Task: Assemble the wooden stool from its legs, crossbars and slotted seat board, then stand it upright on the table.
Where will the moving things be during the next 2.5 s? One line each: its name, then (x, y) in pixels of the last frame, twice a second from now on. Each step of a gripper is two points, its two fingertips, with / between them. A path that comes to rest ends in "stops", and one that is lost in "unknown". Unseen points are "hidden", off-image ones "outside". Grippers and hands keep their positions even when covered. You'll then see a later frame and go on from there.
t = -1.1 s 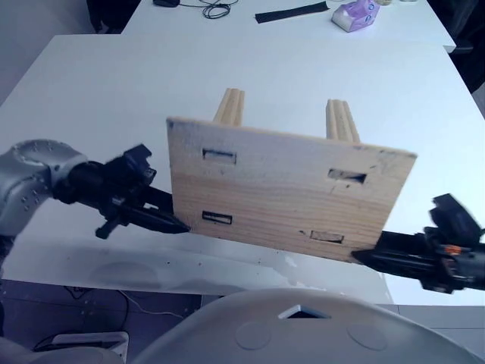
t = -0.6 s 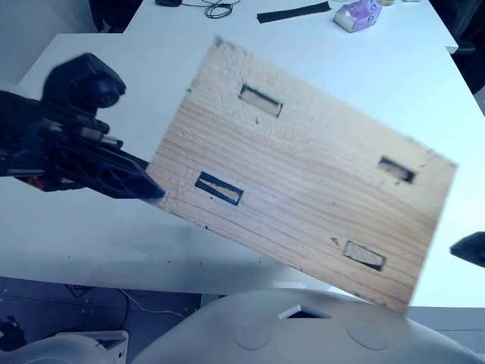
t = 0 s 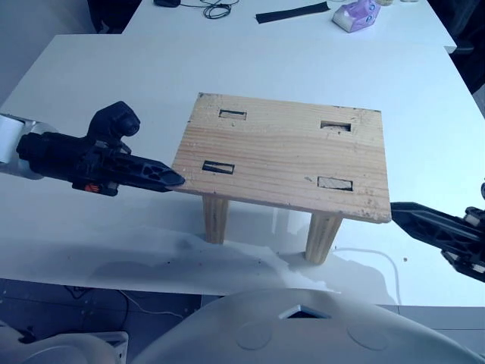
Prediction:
left gripper: (185, 181)/(182, 184) (173, 144)/(162, 134) (182, 124)/(167, 116) (186, 118)/(167, 121) (217, 111)/(193, 111) (212, 102)/(189, 99)
right gripper: (388, 206)/(387, 209) (398, 199)/(401, 201) (407, 174)/(419, 175) (374, 132)/(391, 128) (337, 137)/(361, 134) (330, 136)/(355, 133)

